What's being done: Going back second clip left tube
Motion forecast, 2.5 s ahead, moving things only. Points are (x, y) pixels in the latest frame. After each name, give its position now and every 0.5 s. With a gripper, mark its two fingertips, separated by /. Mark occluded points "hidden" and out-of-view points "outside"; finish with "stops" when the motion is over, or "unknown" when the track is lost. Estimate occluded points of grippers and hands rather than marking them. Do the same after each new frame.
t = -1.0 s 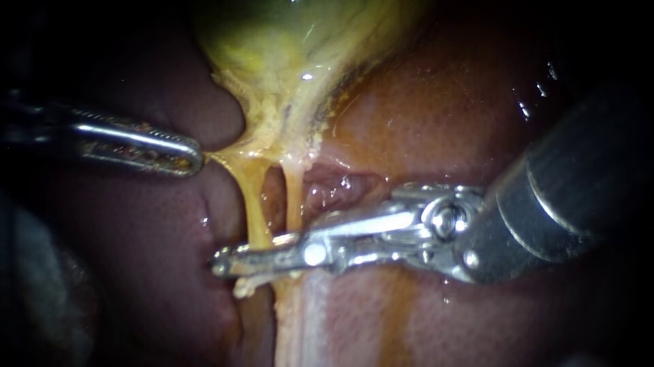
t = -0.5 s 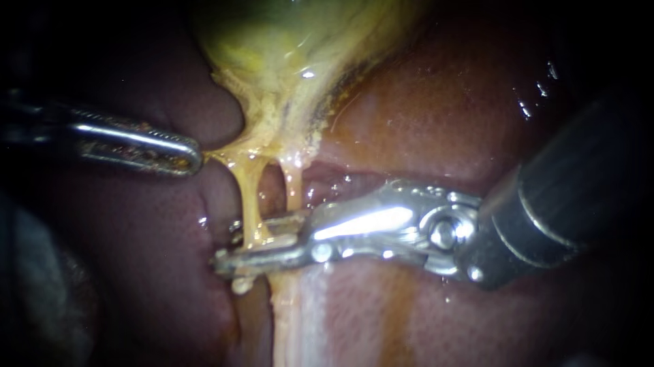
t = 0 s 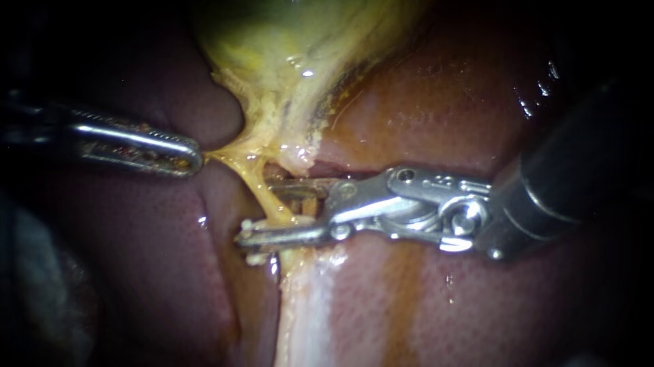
white surgical clip: (278, 227) (292, 238) (269, 249) stops
white surgical clip: (278, 248) (291, 260) (274, 266) stops
right gripper: (257, 188)/(237, 243) (273, 198)/(261, 266) (274, 210)/(271, 280) (312, 194)/(313, 264) (366, 186)/(370, 259) (387, 179)/(390, 252)

